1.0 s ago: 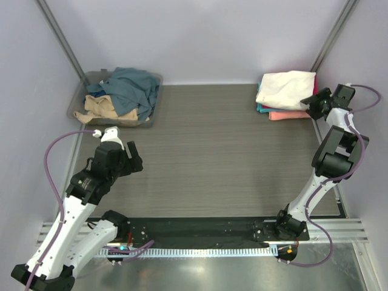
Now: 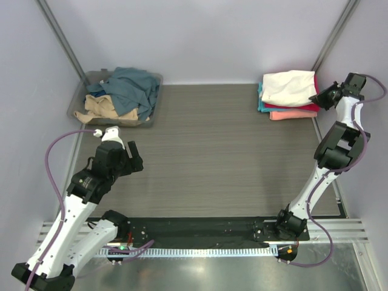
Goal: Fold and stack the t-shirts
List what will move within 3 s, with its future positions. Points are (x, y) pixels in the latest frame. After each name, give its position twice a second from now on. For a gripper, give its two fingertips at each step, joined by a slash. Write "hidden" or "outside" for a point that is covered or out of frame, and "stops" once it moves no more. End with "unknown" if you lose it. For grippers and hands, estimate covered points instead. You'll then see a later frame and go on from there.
robot's right gripper: (312, 100)/(312, 100) (313, 99)/(314, 99) (323, 97)/(323, 97) (323, 95)/(328, 100) (331, 90)/(342, 102) (259, 104)/(275, 111) (221, 170)/(237, 171)

